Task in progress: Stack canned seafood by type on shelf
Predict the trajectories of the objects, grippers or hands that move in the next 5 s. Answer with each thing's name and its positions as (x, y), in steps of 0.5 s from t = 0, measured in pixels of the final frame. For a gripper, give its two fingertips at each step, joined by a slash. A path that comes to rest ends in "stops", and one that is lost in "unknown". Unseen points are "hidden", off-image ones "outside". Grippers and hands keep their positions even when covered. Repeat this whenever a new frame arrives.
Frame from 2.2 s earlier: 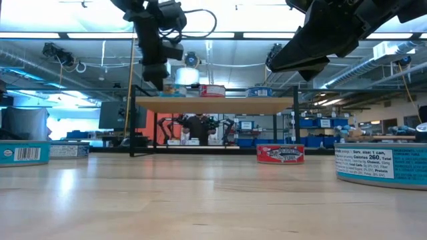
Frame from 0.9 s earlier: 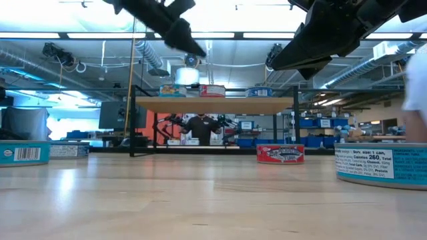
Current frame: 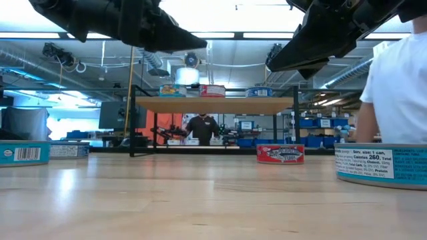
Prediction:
robot's left gripper: (206, 44)/(206, 44) (208, 46)/(207, 46) (206, 53)/(206, 52) (204, 59)/(204, 59) (190, 82)/(190, 82) (126, 120)/(126, 120) (79, 129)/(79, 129) (79, 132)/(77, 136) (80, 133)/(79, 138) (72, 142)/(72, 147) (71, 146)/(71, 147)
robot's right gripper: (271, 67)/(271, 68) (271, 71)/(271, 71) (271, 88)/(270, 89) (268, 86)/(268, 87) (230, 79)/(230, 80) (261, 64)/(260, 64) (267, 57)/(266, 58) (263, 57)/(262, 58) stops

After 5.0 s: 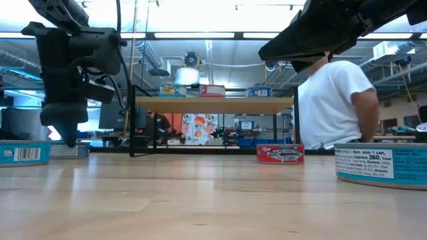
blue tuna can: (69, 150) (73, 149) (69, 151) (70, 150) (81, 147) (113, 138) (166, 111) (193, 89) (197, 82) (197, 79) (198, 75)
robot's left gripper: (71, 146)/(71, 147) (77, 141)/(77, 141) (76, 140)/(77, 144) (70, 145)/(70, 151) (75, 147)/(75, 147) (100, 134)/(100, 134) (159, 95)/(159, 95) (176, 68)/(176, 68) (177, 60)/(177, 60) (180, 46)/(180, 46) (189, 40)/(184, 36)
robot's right gripper: (262, 55)/(262, 56) (262, 55)/(262, 56) (262, 55)/(262, 56) (263, 55)/(262, 56) (263, 55)/(262, 55) (264, 54)/(263, 55) (257, 51)/(256, 54) (233, 45)/(231, 46) (213, 67)/(205, 52) (208, 69)/(202, 60) (210, 64)/(206, 56)

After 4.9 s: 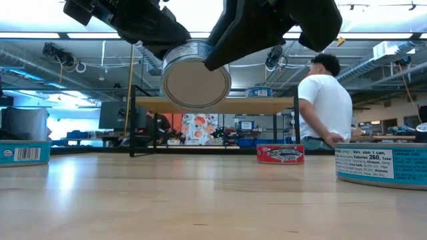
blue tuna can: (196, 76) (213, 69) (230, 65) (240, 49) (241, 49) (254, 69) (259, 81) (263, 90) stops
robot's left gripper: (187, 40)/(183, 37) (201, 42)/(194, 38) (179, 30)/(175, 27) (162, 36)/(158, 34) (162, 37)/(158, 35) (161, 38)/(157, 36) (161, 38)/(157, 36) (161, 40)/(157, 37) (161, 41)/(157, 38) (160, 45)/(156, 43) (160, 47)/(156, 45)
robot's right gripper: (208, 64)/(204, 57) (224, 63)/(221, 56) (238, 58)/(236, 50) (246, 40)/(244, 35) (245, 46)/(244, 38) (256, 67)/(254, 59) (260, 84)/(259, 77) (263, 91)/(262, 84) (261, 92)/(261, 83) (248, 66)/(248, 65) (276, 83)/(275, 83)

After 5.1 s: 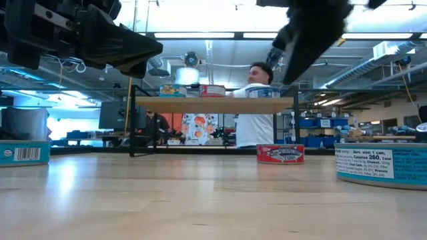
red tuna can: (280, 154) (280, 154) (280, 154) (280, 154) (280, 154) (278, 154) (267, 155) (256, 156) (229, 157) (213, 158) (213, 155)
robot's left gripper: (160, 48)/(156, 45) (162, 51)/(158, 49) (165, 52)/(162, 51) (179, 59)/(179, 59) (231, 90)/(231, 90) (275, 130)/(275, 130) (263, 150)/(263, 150) (245, 150)/(245, 150) (207, 144)/(207, 144) (198, 117)/(198, 117) (202, 153)/(201, 153)
robot's right gripper: (287, 82)/(286, 82) (423, 74)/(423, 74) outside outside outside (370, 87)/(370, 87) (361, 79)/(361, 79) (368, 73)/(368, 73) (295, 54)/(294, 54) (256, 101)/(255, 101) (227, 155)/(227, 154)

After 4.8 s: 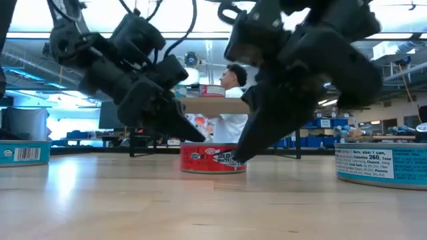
red tuna can: (213, 158) (212, 151) (209, 138) (201, 133) (196, 133) (193, 134) (192, 135) (194, 135) stops
robot's left gripper: (203, 142)/(202, 142) (202, 157)/(202, 157) (199, 161)/(199, 161) (197, 161)/(197, 161) (193, 159)/(192, 159) (195, 162)/(194, 162) (194, 165)/(194, 165) (189, 165)/(189, 165) (183, 158)/(183, 158) stops
robot's right gripper: (240, 157)/(240, 157) (221, 144)/(221, 144) (215, 116)/(215, 116) (201, 103)/(202, 104) (203, 110)/(203, 111) (203, 109)/(204, 110) (214, 91)/(216, 92) (221, 82)/(225, 87) (206, 74)/(220, 87) (200, 74)/(216, 87) (200, 100)/(214, 105)

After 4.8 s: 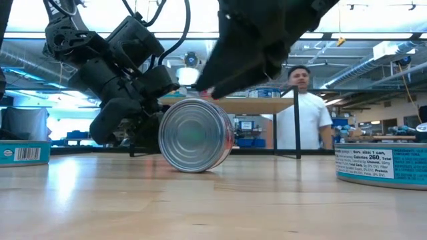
red tuna can: (196, 135) (196, 135) (193, 135) (198, 135) (202, 114) (212, 69) (219, 68) (219, 86) (217, 89) (216, 91) (218, 93)
robot's left gripper: (183, 158)/(183, 158) (183, 158)/(182, 159) (183, 158)/(183, 158) (184, 157)/(184, 157) (185, 156)/(185, 156) (187, 153)/(186, 154) (189, 146)/(189, 146) (189, 146)/(189, 146) (189, 147)/(189, 147) stops
robot's right gripper: (200, 89)/(215, 96) (202, 104)/(216, 108) (203, 115)/(214, 116) (201, 123)/(208, 122) (204, 121)/(208, 120) (223, 50)/(224, 42) (219, 67)/(219, 58) (221, 89)/(220, 80) (214, 90)/(216, 78) (210, 96)/(214, 86) (202, 85)/(207, 78)

